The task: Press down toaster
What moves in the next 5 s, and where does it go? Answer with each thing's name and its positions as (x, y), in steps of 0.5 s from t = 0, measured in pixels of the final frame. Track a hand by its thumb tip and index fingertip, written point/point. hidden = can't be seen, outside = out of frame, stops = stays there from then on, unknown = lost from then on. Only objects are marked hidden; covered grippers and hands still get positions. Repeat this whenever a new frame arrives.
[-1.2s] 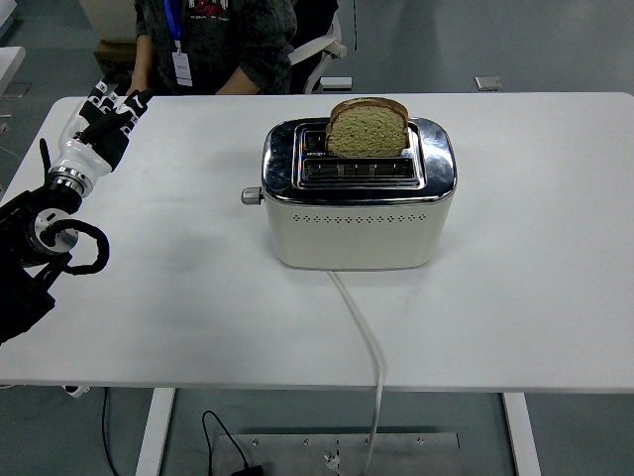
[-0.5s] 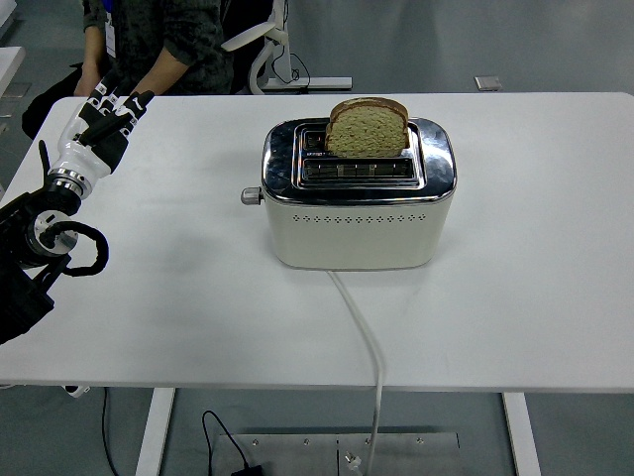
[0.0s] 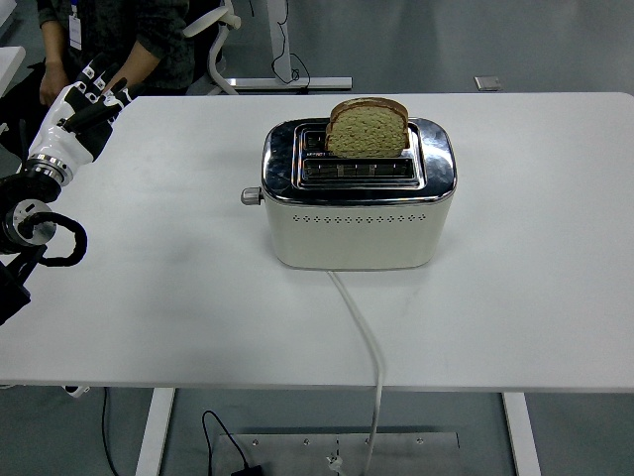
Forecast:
slice of bread: (368, 135) (368, 135) (368, 135) (368, 135) (368, 135) (368, 135) (368, 135) (368, 135) (368, 136) (368, 140) (368, 149)
black and white robot hand: (142, 86)/(103, 54) (161, 99)/(129, 34) (169, 160)/(158, 74) (181, 211)/(196, 118) (187, 243)/(219, 151) (190, 260)/(232, 170) (188, 270)/(232, 184) (199, 273)/(242, 187) (203, 278)/(247, 193) (206, 281)/(249, 197) (214, 289)/(252, 206)

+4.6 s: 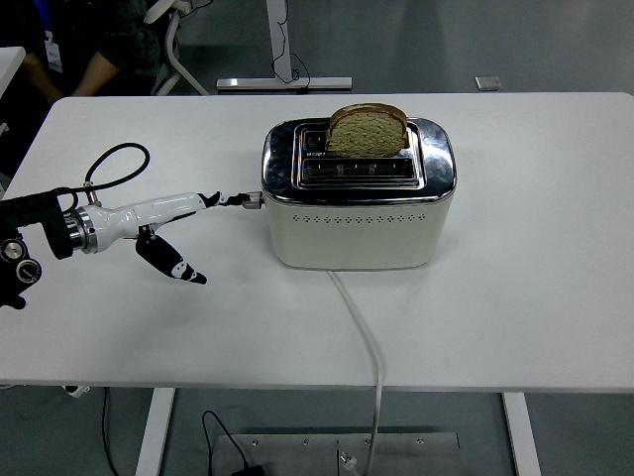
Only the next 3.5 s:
silver toaster lever: (253, 201) (255, 209) (257, 215) (254, 205) (252, 196) stops
slice of bread: (368, 141) (368, 151) (368, 160) (368, 146) (368, 135) stops
black and white robot hand: (207, 282)/(250, 197) (215, 291)/(253, 207) (214, 295)/(254, 211) (209, 301)/(248, 219) (202, 292)/(236, 211) (188, 225)/(200, 139) (183, 154)/(166, 79) (185, 107)/(150, 63)

